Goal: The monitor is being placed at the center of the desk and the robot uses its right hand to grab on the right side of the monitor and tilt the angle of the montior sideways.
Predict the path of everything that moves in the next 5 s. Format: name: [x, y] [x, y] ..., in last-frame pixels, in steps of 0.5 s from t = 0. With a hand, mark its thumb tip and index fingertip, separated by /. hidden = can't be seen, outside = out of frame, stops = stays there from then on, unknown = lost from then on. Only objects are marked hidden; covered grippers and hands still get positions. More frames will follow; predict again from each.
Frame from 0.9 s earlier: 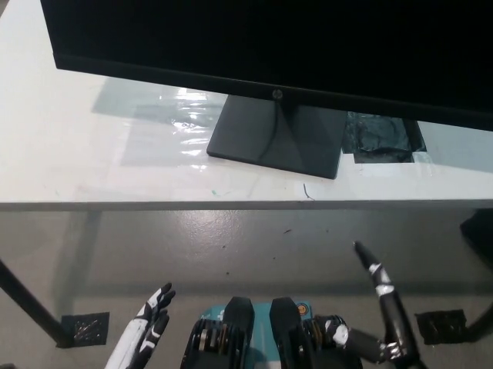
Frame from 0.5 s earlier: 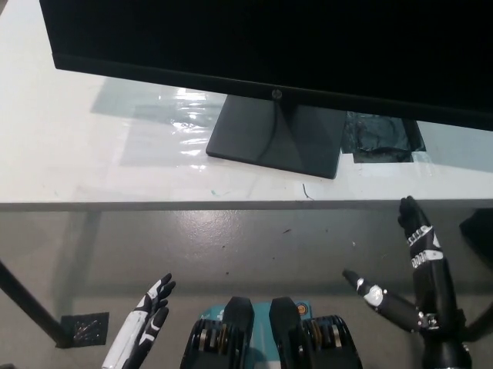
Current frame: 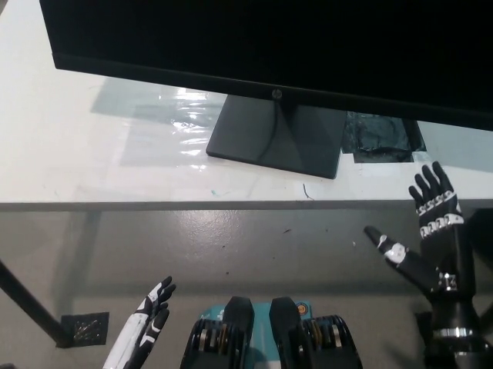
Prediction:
black HP monitor: [280, 58] [280, 58] [280, 58] [280, 58] [280, 58] [279, 57] [275, 55] [274, 52] [273, 51] stops
left robot hand: [166, 310]/[170, 277] [165, 312]/[169, 281] [165, 313]/[169, 281] [165, 314]/[169, 282] [165, 314]/[170, 281] [166, 312]/[170, 278] [165, 310]/[170, 276] [166, 308]/[170, 273] [166, 305]/[171, 271] [166, 303]/[171, 269] [166, 300]/[171, 267]
right robot hand: [367, 228]/[436, 162] [389, 199]/[448, 157] [414, 169]/[448, 151] [420, 116]/[422, 123] [403, 98]/[395, 109] [394, 92]/[384, 105] [389, 83]/[381, 96] [387, 70]/[382, 84] [380, 56]/[375, 76] [375, 48]/[371, 70] [374, 45]/[371, 69]

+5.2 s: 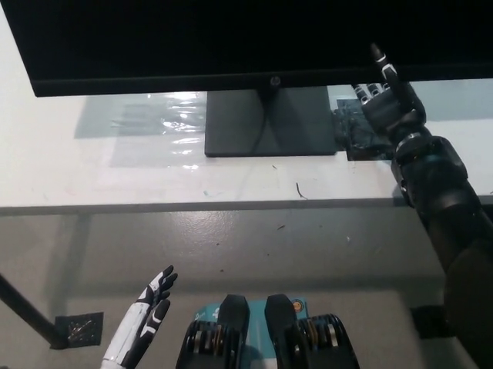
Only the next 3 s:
left robot hand: [166, 300]/[172, 266] [167, 300]/[172, 266] [167, 301]/[172, 268] [167, 302]/[172, 269] [168, 312]/[173, 281] [170, 319]/[176, 287] [171, 318]/[176, 285]
right robot hand: [374, 45]/[371, 68] [381, 143]/[411, 124] [367, 236]/[404, 183] [334, 309]/[376, 228] [307, 353]/[336, 269] [295, 363]/[311, 280] [293, 351]/[311, 266]

